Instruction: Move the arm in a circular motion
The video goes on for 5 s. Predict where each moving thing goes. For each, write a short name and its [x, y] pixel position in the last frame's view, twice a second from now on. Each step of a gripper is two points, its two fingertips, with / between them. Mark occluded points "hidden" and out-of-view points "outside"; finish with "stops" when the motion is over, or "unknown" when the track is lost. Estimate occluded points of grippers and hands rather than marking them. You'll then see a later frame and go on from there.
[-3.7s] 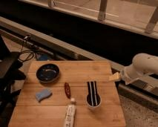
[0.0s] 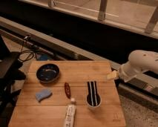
robot's right gripper: [108, 79]/[124, 80] [106, 72]/[121, 71] [97, 68]/[112, 64] [97, 69]/[112, 65] [96, 69]/[110, 64] [96, 69]/[107, 64] [106, 62]/[109, 62] [106, 60]/[106, 60] [94, 62]/[95, 61] [94, 67]/[95, 66] [107, 69]/[107, 68]

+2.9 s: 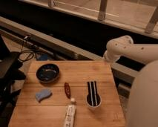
robot's right gripper: [104, 64]/[108, 63] [107, 60]/[108, 59] [96, 61]/[96, 61] [92, 65]/[93, 65] [104, 69]/[105, 69] [109, 65]/[109, 64] [97, 60]/[98, 60] [92, 66]/[92, 66] [103, 69]/[103, 69] [111, 64]/[112, 63] [104, 61]/[105, 61]

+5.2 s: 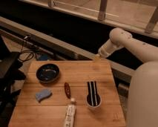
robot's right gripper: [95, 62]/[96, 61] [84, 68]/[85, 67] [89, 71]/[90, 71] [105, 68]/[105, 68] [109, 66]/[110, 66] [98, 73]/[99, 72] [91, 76]/[92, 75] [98, 70]/[99, 70] [96, 67]/[99, 65] [89, 70]/[98, 63] [84, 71]/[94, 62]

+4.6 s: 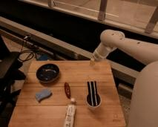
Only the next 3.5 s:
robot's right gripper: [87, 70]/[96, 62] [83, 71]/[93, 62] [79, 69]/[88, 60] [79, 70]/[88, 59] [79, 72]/[87, 61] [78, 72]/[86, 60] [77, 74]/[85, 61] [79, 74]/[87, 61]

